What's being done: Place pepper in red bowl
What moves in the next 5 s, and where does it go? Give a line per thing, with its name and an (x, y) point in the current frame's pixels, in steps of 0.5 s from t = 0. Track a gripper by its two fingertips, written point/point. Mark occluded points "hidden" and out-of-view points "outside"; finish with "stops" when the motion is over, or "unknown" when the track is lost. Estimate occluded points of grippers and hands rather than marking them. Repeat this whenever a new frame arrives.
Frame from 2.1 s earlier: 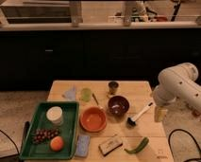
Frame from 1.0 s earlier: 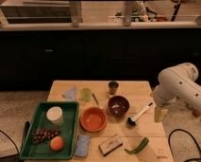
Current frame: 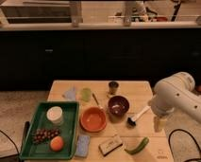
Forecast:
robot's right gripper: (157, 127)/(149, 103) (158, 136)/(148, 111) (155, 144)/(145, 118) (154, 148)/(144, 122) (152, 152)/(142, 126) (151, 154)/(142, 128) (151, 156)/(143, 130) (153, 158)/(144, 132) (151, 158)/(142, 132) (149, 157)/(139, 132) (148, 157)/(139, 133)

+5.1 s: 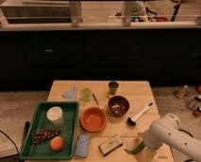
green pepper: (139, 147) (139, 148) (140, 148) (141, 146) (141, 143) (142, 139) (141, 137) (137, 135) (133, 133) (129, 132) (125, 130)
robot's right gripper: (147, 156)/(139, 134) (144, 149)/(140, 142) (144, 147)/(143, 145) (147, 145)/(146, 143) (149, 141)/(149, 139) (150, 137)/(149, 136) (146, 134)/(145, 132) (142, 131)/(141, 129) (136, 128)/(136, 126) (132, 125)/(131, 123) (128, 123)/(127, 121)

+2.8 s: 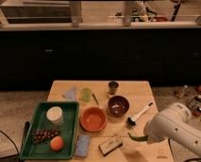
green pepper: (142, 137) (138, 136) (134, 134) (130, 132) (127, 131) (123, 129) (119, 127) (115, 126) (111, 124) (107, 122) (103, 120)
robot's right gripper: (148, 135)/(147, 134) (143, 131)/(143, 130) (140, 129)/(139, 127) (135, 126)/(134, 125) (129, 124)/(128, 122) (124, 122)/(124, 120) (120, 121)/(119, 119) (117, 120)/(116, 119) (114, 120)/(113, 118) (111, 119)/(110, 117) (107, 118)/(106, 117)

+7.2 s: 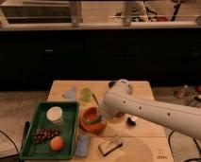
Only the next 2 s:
green pepper: (96, 120) (91, 121) (89, 122) (88, 120) (87, 119)
robot's right gripper: (100, 117)/(99, 115) (96, 118)/(95, 117) (93, 117)/(92, 116) (91, 116)/(90, 115) (92, 117)/(88, 113)

